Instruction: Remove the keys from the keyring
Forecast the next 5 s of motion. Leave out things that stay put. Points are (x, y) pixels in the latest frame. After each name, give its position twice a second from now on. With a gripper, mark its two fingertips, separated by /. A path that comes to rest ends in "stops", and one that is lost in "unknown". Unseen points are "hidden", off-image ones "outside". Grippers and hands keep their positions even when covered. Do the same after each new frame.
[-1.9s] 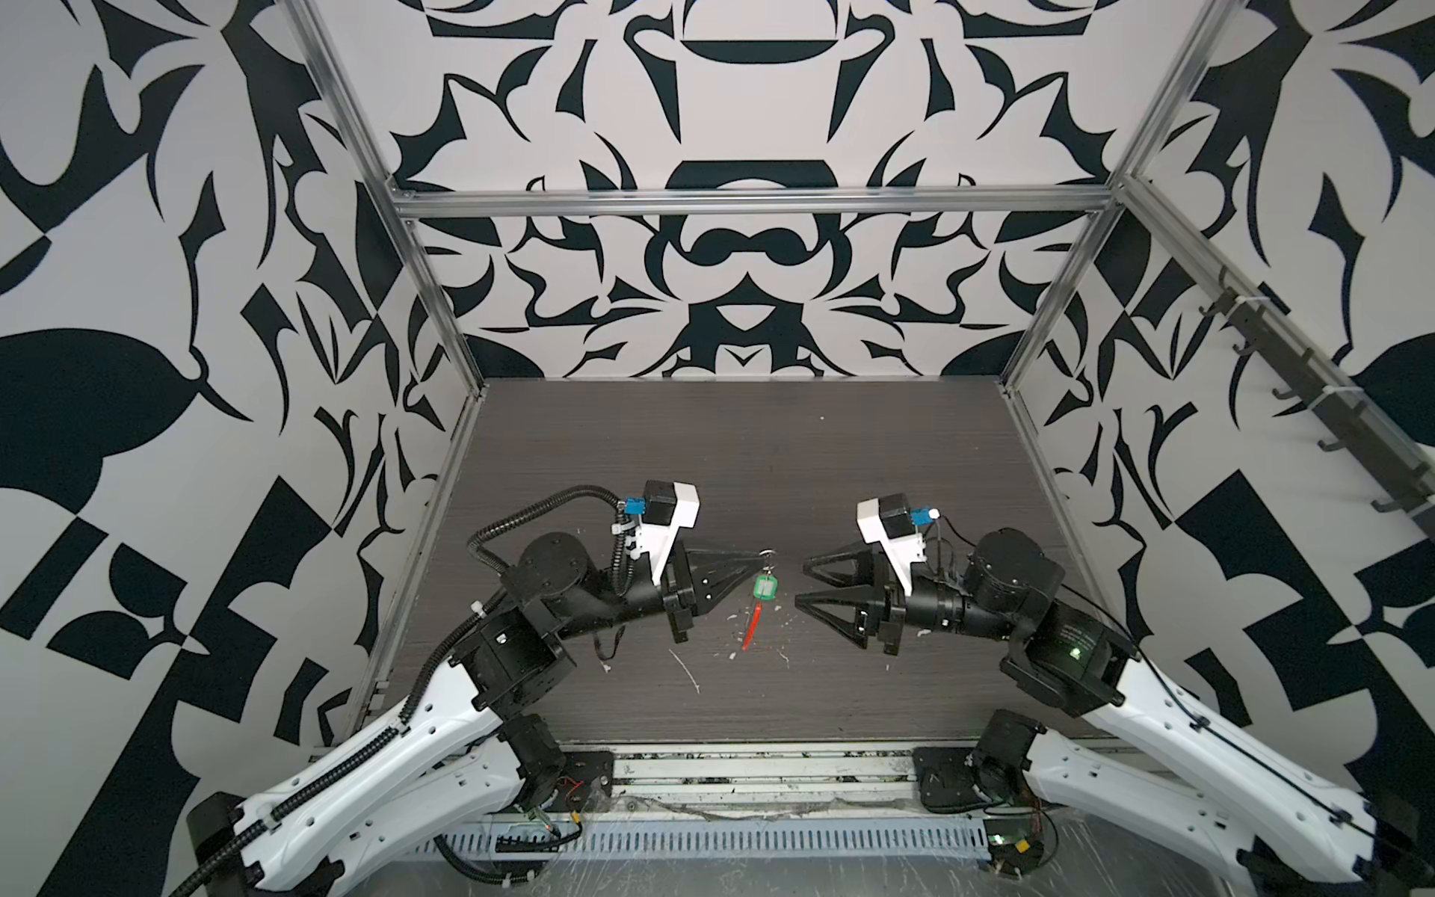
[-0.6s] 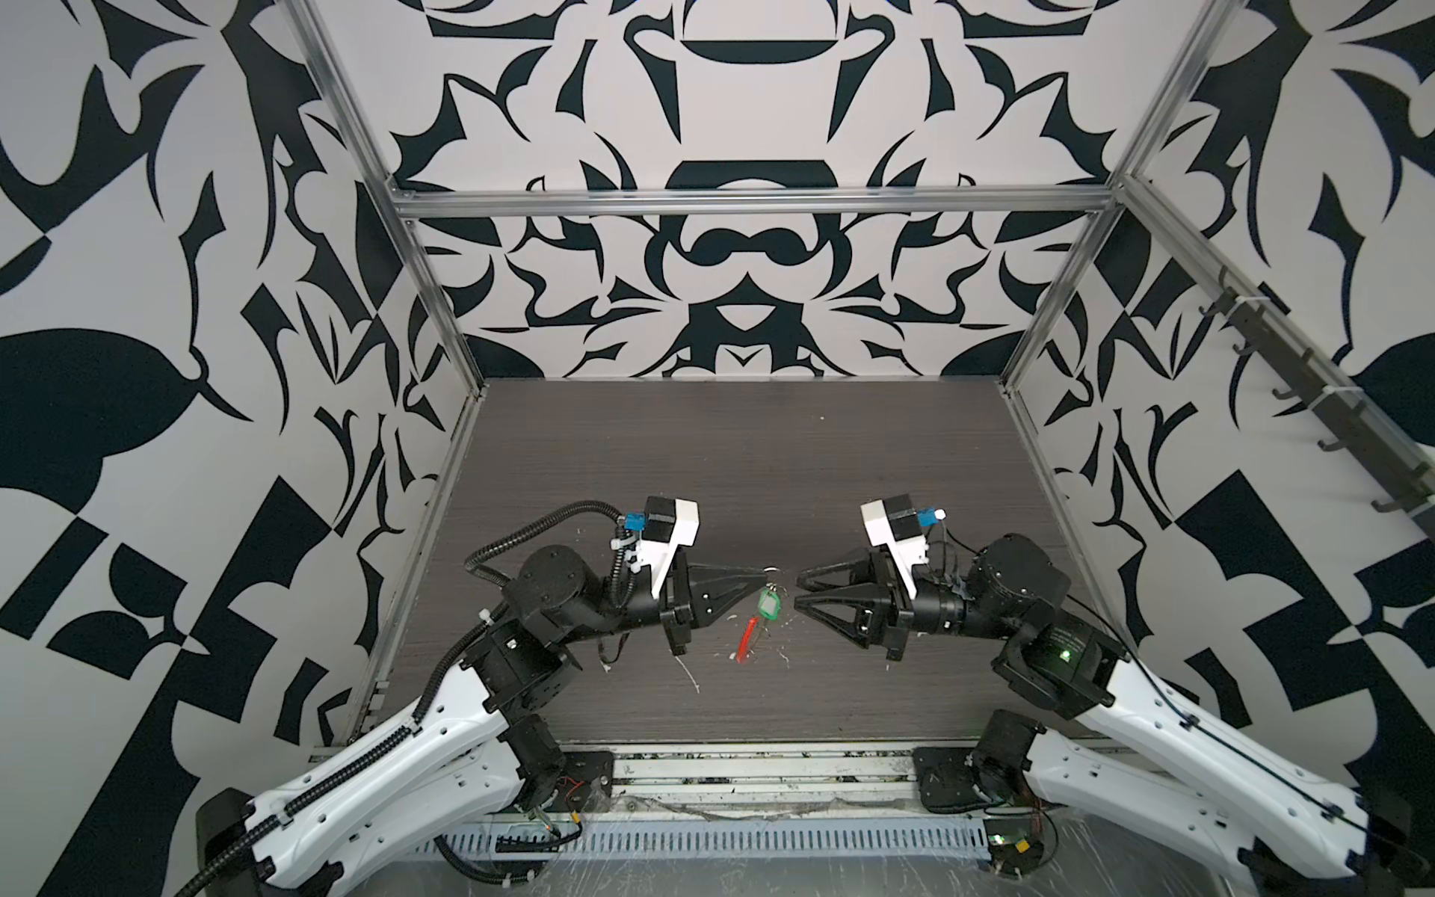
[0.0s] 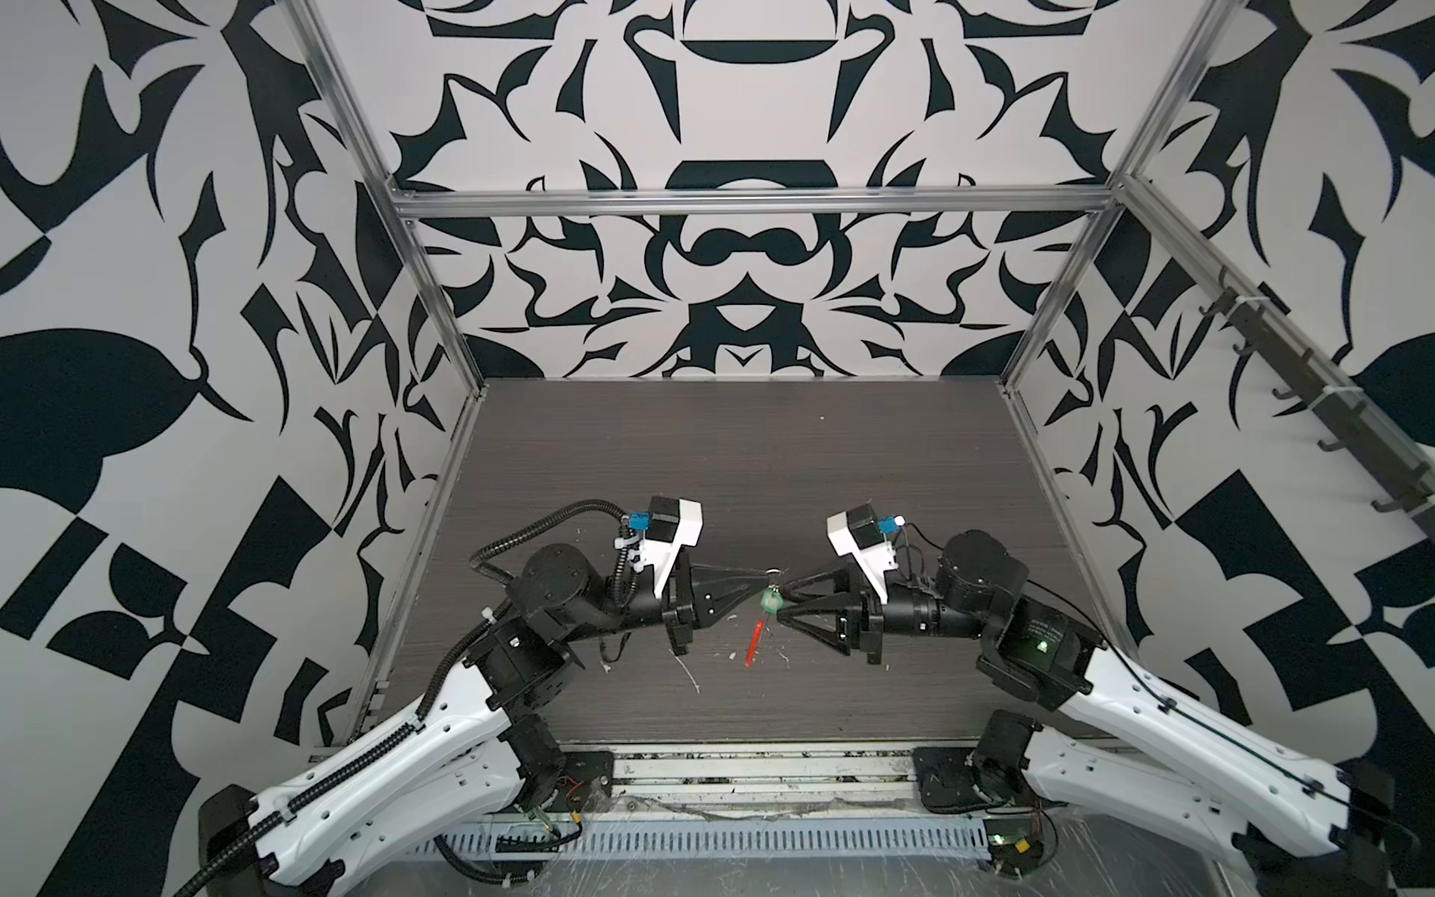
key with green tag: (771, 601) (771, 597) (771, 594) (785, 585) (794, 588) stops
robot's left gripper: (768, 577)/(768, 578) (767, 572)/(767, 573) (767, 570)/(767, 571) (763, 569)/(763, 570) (761, 579)/(761, 580) (757, 581)/(758, 582) (757, 582)/(758, 583) (759, 592)/(760, 593) (760, 600)/(760, 601) stops

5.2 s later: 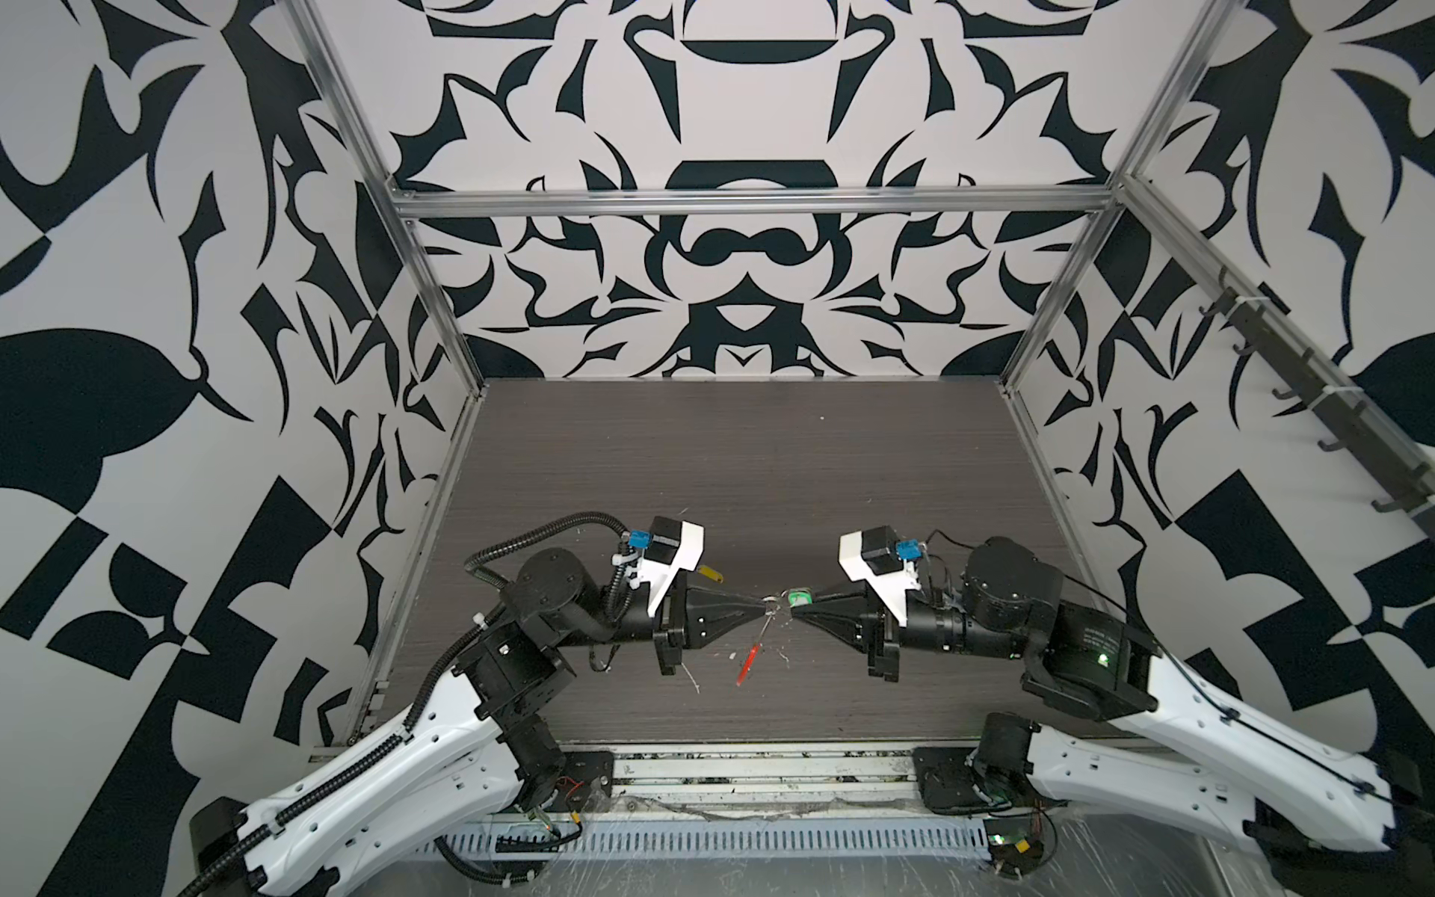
key with green tag: (798, 597) (793, 582) (795, 577) (797, 575) (800, 572) (798, 572) (798, 574) (792, 565) stops
metal keyring with red sleeve: (758, 639) (760, 630) (764, 626) (770, 623) (762, 620) (758, 617) (760, 617) (765, 617) (776, 619) stops
robot's left gripper: (764, 608)/(765, 609) (768, 600)/(768, 601) (771, 594)/(771, 595) (774, 590)/(774, 590) (765, 584)/(766, 585) (763, 583)/(763, 584) (764, 583)/(764, 584) (768, 584)/(768, 584) (779, 588)/(779, 589) stops
robot's right gripper: (794, 607)/(795, 604) (789, 591)/(789, 588) (792, 587)/(793, 584) (794, 586)/(794, 583) (794, 580)/(794, 577) (791, 583)/(791, 580) (792, 586)/(793, 583) (786, 581)/(786, 578) (798, 580)/(799, 577) stops

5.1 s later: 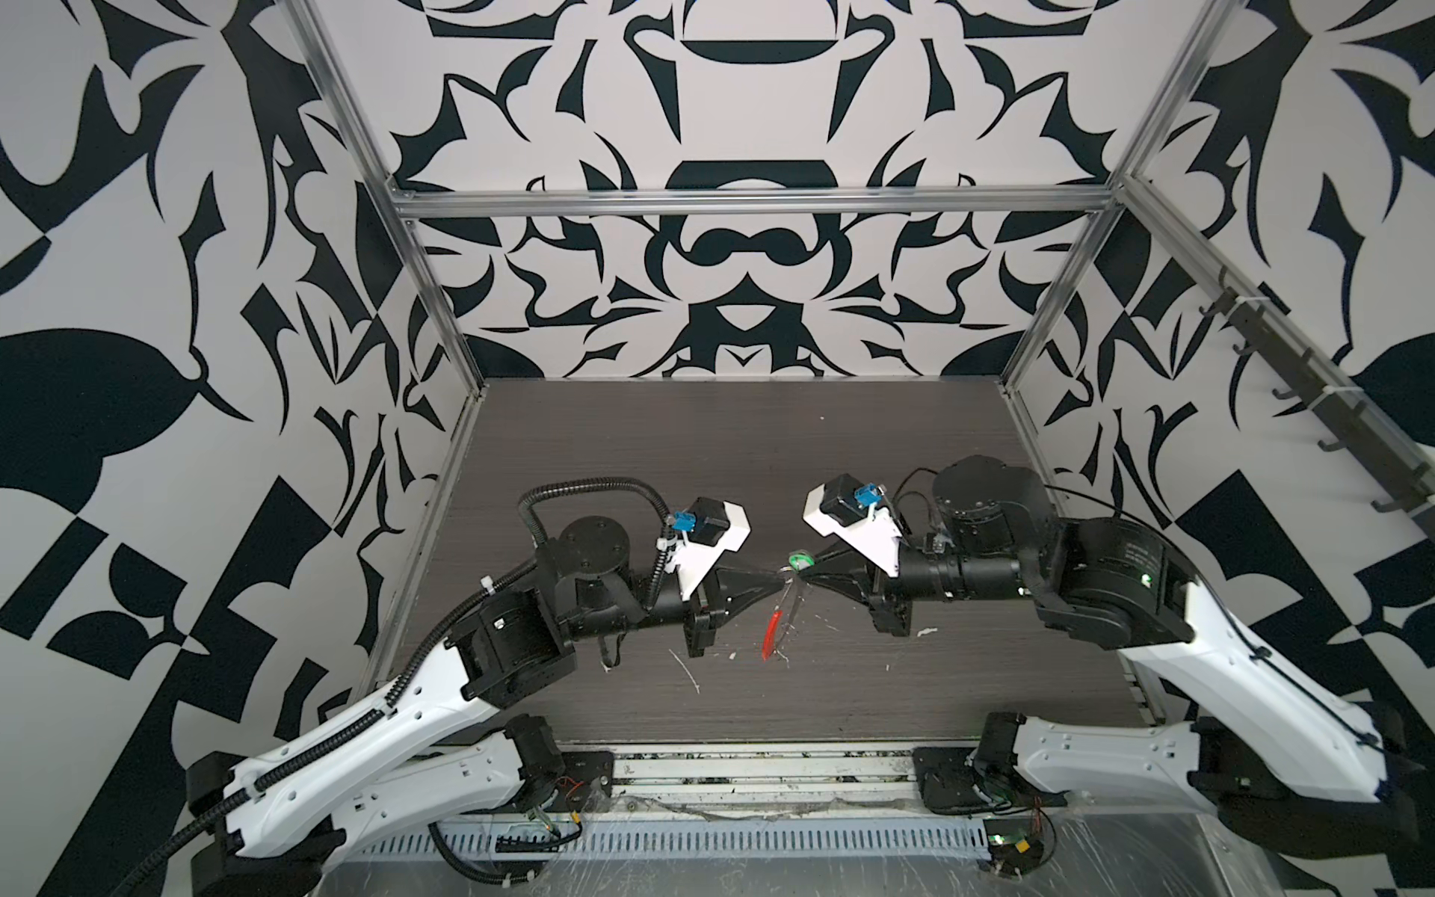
robot's left gripper: (785, 585)/(785, 586) (784, 584)/(784, 585) (784, 577)/(787, 583) (772, 580)/(784, 604) (749, 567)/(764, 599) (767, 551)/(784, 588) (786, 549)/(804, 590) (802, 556)/(817, 586) (791, 546)/(806, 571) stops

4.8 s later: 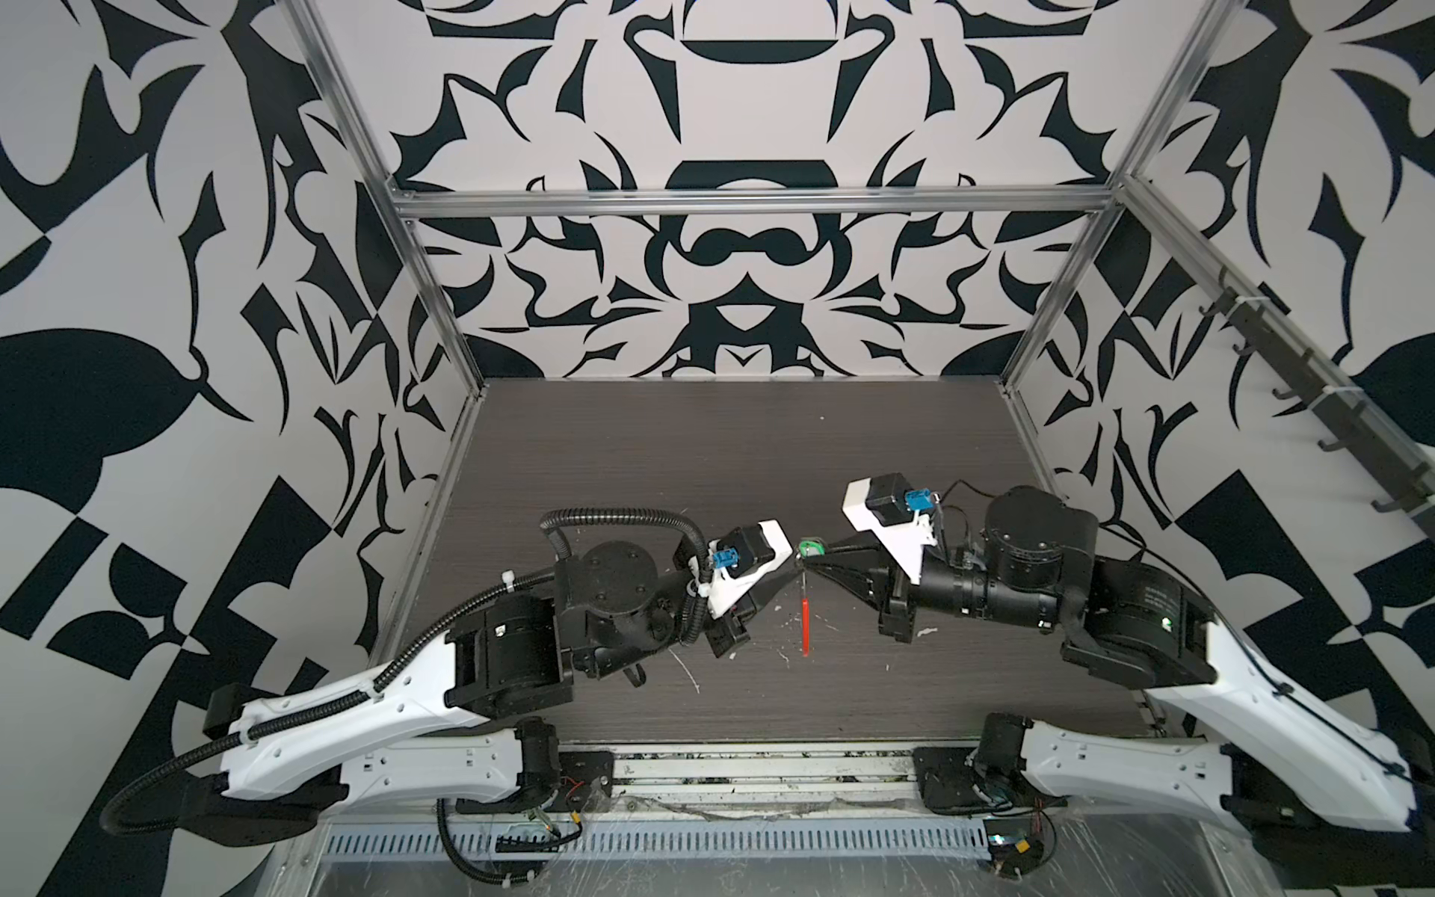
key with green tag: (812, 547) (816, 549) (818, 551) (805, 552) (803, 574) (760, 597) (754, 608) (757, 627) (754, 640) stops
metal keyring with red sleeve: (805, 605) (789, 596) (791, 596) (784, 595) (776, 608) (776, 619) (762, 617) (764, 636) (765, 649) stops
robot's left gripper: (789, 547)/(802, 571) (799, 560)/(799, 561) (804, 564)/(804, 566) (799, 558)/(799, 560) (792, 570)/(793, 571) (789, 582)/(789, 583) (774, 583)/(774, 584) (774, 602)/(775, 603) (775, 619)/(775, 620) stops
robot's right gripper: (805, 562)/(806, 559) (808, 565)/(809, 562) (814, 568)/(815, 565) (799, 568)/(799, 565) (781, 601)/(786, 572) (793, 661)/(788, 616) (811, 665)/(806, 622) (802, 608)/(810, 569) (779, 616)/(780, 597) (777, 629)/(778, 609) (773, 623)/(773, 620)

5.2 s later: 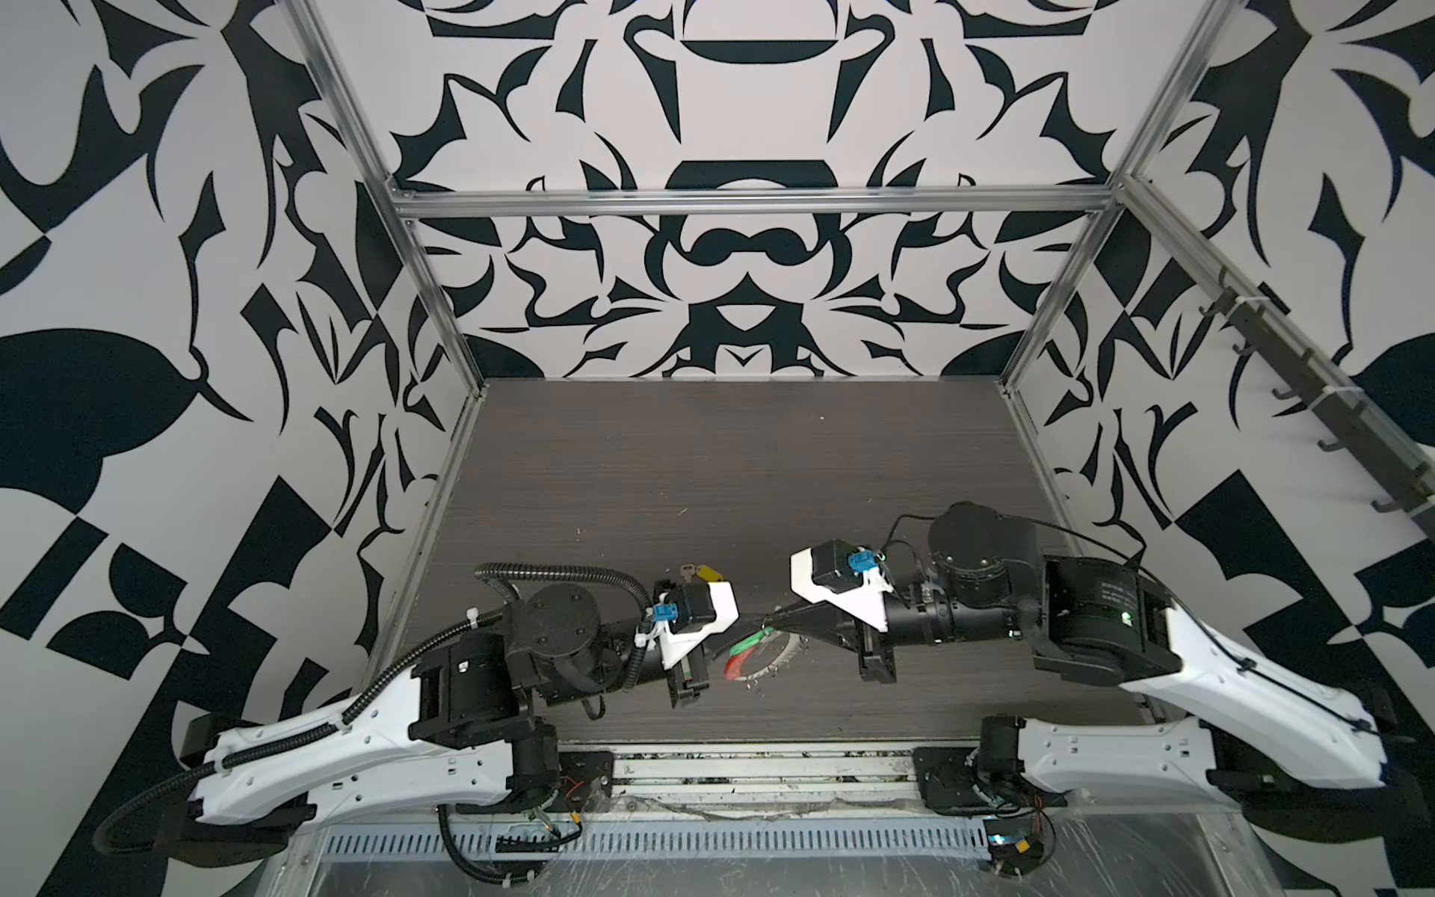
key with green tag: (749, 641) (771, 612) (782, 589) (787, 586) (789, 593) (789, 595) (789, 597) (788, 598) (784, 606) (775, 618) (769, 612)
metal keyring with red sleeve: (762, 655) (762, 625) (768, 597) (777, 591) (781, 598) (782, 600) (782, 600) (780, 600) (777, 606) (769, 618) (765, 610)
robot's left gripper: (771, 623)/(771, 624) (755, 567)/(772, 598) (743, 550)/(773, 588) (730, 532)/(757, 557) (765, 559)/(784, 578) (774, 562)/(788, 576) (778, 560)/(791, 573) (784, 567)/(787, 571) (782, 567)/(783, 568) (775, 585)/(776, 586) (738, 552)/(760, 572)
robot's right gripper: (773, 623)/(773, 622) (777, 591)/(777, 590) (791, 560)/(791, 559) (796, 565)/(796, 564) (801, 566)/(801, 565) (799, 569)/(799, 569) (796, 572)/(796, 571) (796, 572)/(797, 571) (800, 568)/(800, 568) (790, 584)/(790, 583) (786, 574)/(786, 573)

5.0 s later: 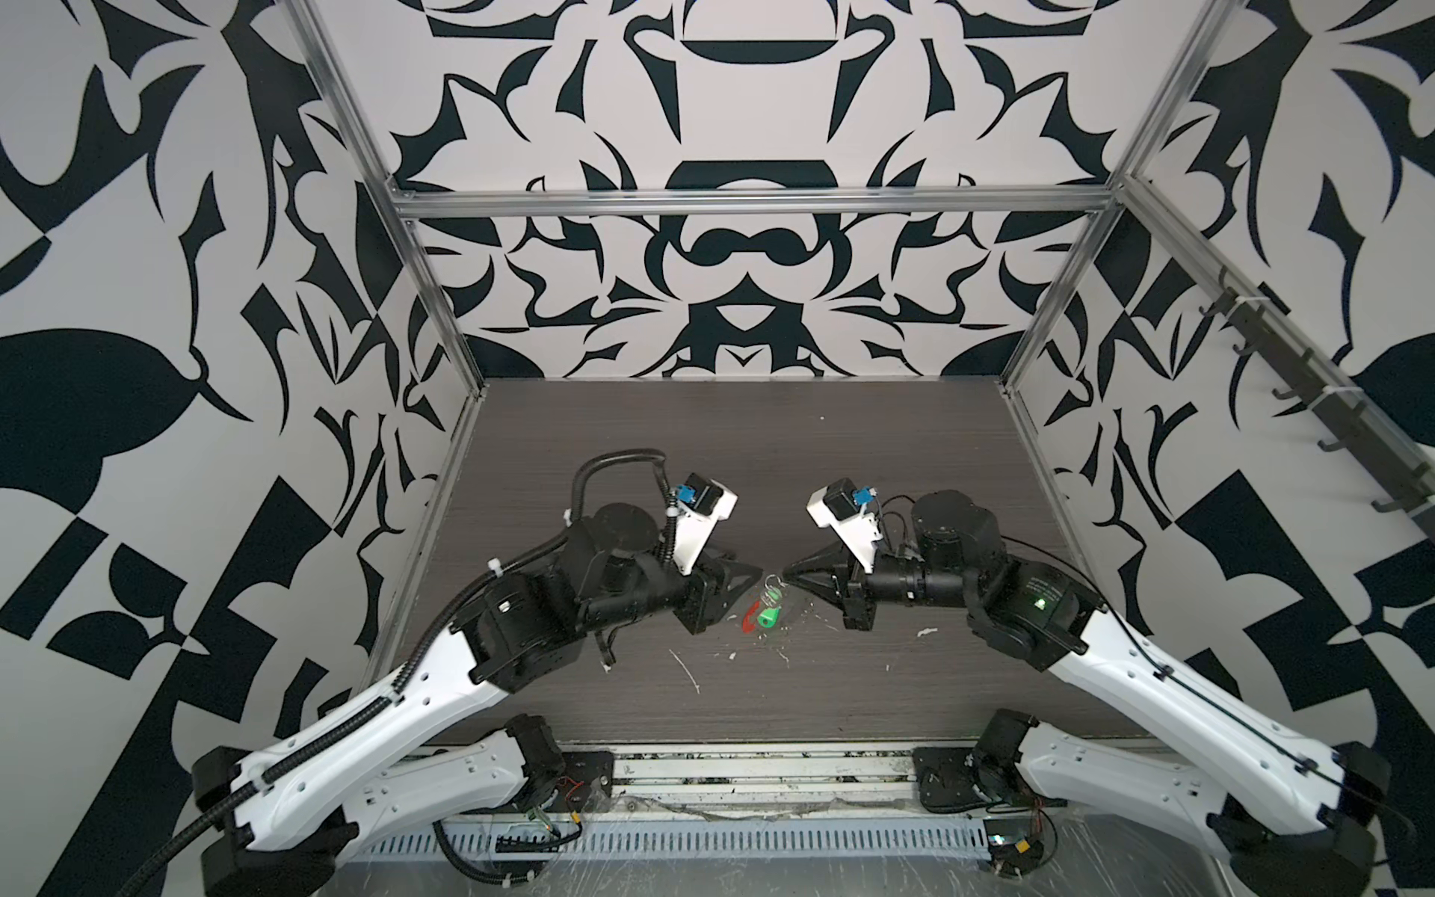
key with green tag: (769, 612) hidden (775, 570) (766, 566) (767, 565) (779, 588) (776, 607) (771, 612) stops
metal keyring with red sleeve: (765, 610) (773, 584) (769, 573) (768, 570) (768, 574) (766, 601) (761, 624) stops
robot's left gripper: (738, 552)/(760, 572) (763, 568)/(790, 595) (762, 560)/(800, 599) (747, 543)/(783, 573) (701, 507)/(743, 529) (700, 521)/(743, 557) (749, 569)/(778, 619) (747, 582)/(759, 601) (762, 596)/(768, 611) stops
robot's right gripper: (786, 574)/(786, 573) (795, 548)/(795, 547) (795, 543)/(795, 543) (794, 542)/(794, 541) (793, 543)/(793, 542) (788, 562)/(788, 562) (776, 585)/(776, 585) stops

